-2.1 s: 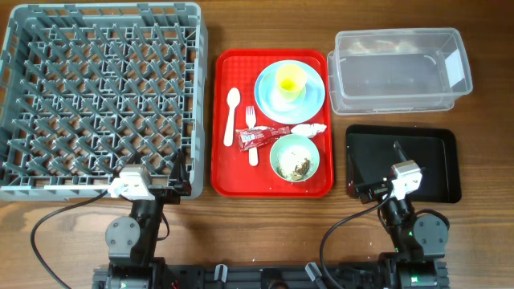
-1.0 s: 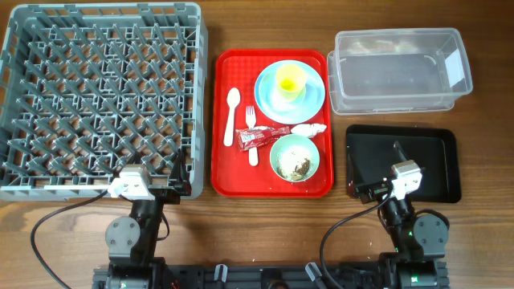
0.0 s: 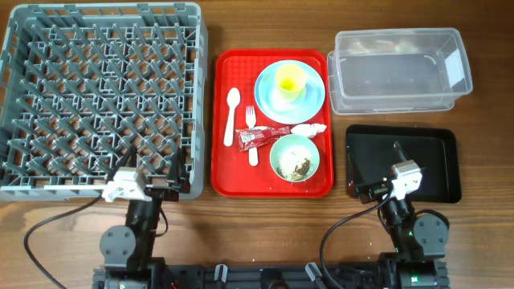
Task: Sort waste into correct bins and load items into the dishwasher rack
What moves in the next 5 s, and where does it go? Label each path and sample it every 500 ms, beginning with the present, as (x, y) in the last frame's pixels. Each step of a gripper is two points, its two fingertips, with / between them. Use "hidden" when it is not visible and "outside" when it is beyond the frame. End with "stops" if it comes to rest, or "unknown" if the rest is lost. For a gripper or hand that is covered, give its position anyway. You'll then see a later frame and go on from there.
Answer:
white plastic spoon: (231, 116) (231, 116) (231, 116) (231, 116) (231, 116) (231, 116) (231, 116) (232, 116) (229, 106) (205, 96) (180, 102)
robot's left gripper: (135, 145)/(177, 147) (140, 94)/(187, 98) (220, 100)/(220, 100) (219, 110)/(246, 111) (221, 97)/(235, 96) (225, 113)/(232, 113) (228, 109)/(237, 109) (232, 112)/(235, 112) (232, 109)/(233, 109) (194, 85)/(195, 85) (174, 95)/(174, 95)

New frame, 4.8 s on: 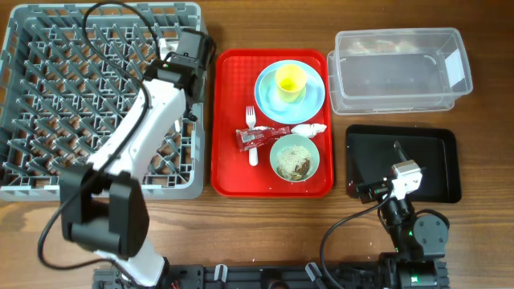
white plastic spoon: (180, 102) (180, 102) (179, 103) (190, 108) (191, 113) stops
red wrapper: (262, 136) (262, 136) (262, 136) (262, 136) (262, 136) (262, 136) (262, 135) (262, 130) stops
robot's left gripper: (171, 92)/(171, 92) (176, 95)/(176, 95) (174, 94)/(174, 94) (185, 95)/(189, 95) (188, 97)/(194, 97) (245, 130)/(254, 132) (247, 157)/(247, 157) (242, 145)/(247, 146) (240, 134)/(251, 136) (245, 137)/(245, 137) (243, 137)/(244, 137)

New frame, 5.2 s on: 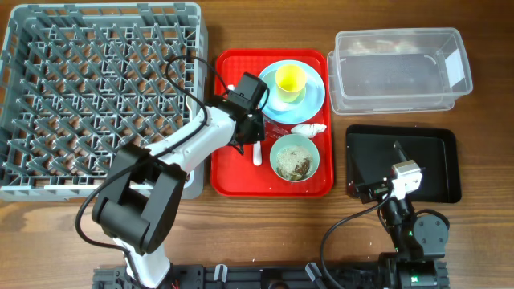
white plastic fork: (256, 135) (257, 135) (257, 135) (256, 135) (255, 135) hidden hidden (185, 104) (185, 110) (184, 119) (184, 121)
red wrapper: (263, 126) (263, 126) (263, 126) (263, 126) (263, 126) (257, 122) (251, 118) stops
robot's left gripper: (250, 135)/(252, 135) (261, 142)/(269, 142) (254, 137)/(263, 137) (252, 140)/(259, 141) (250, 137)/(251, 137) (231, 132)/(231, 132) (236, 114)/(236, 114) (177, 95)/(178, 95) (180, 102)/(192, 102) (165, 97)/(206, 98) (133, 80)/(180, 74)

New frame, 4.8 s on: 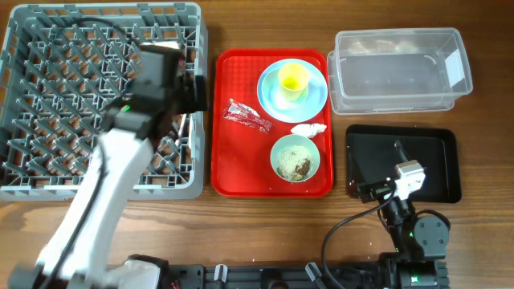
red wrapper: (247, 116) (247, 116) (247, 116) (247, 116) hidden (247, 119) (245, 125) (242, 132) (237, 138) (266, 48) (389, 47)
robot's left gripper: (154, 88)/(197, 85) (110, 90)/(155, 75) (89, 100)/(131, 76) stops
robot's right gripper: (352, 153)/(395, 142) (368, 117)/(415, 111) (301, 104)/(314, 107) (222, 130)/(246, 123) (225, 126)/(244, 102) (232, 121)/(251, 96) (236, 131)/(251, 110) (232, 142)/(244, 129) (237, 138)/(237, 138) (274, 59)/(275, 59) (389, 50)/(394, 51)

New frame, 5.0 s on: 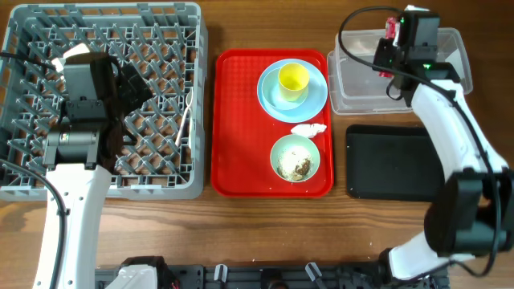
red wrapper: (389, 47) hidden hidden (381, 83) stops
green bowl with food scraps: (295, 158) (295, 158) (295, 158) (295, 158) (295, 158) (272, 158) (265, 158) stops
robot's right gripper: (389, 50)/(394, 51) (361, 64)/(400, 70) (329, 146)/(329, 146) (329, 164)/(330, 164) (329, 153)/(330, 153) (300, 155)/(300, 155) (273, 146)/(281, 147) (292, 133)/(317, 135) (301, 135)/(303, 136) (328, 82)/(329, 82) (370, 63)/(384, 67)

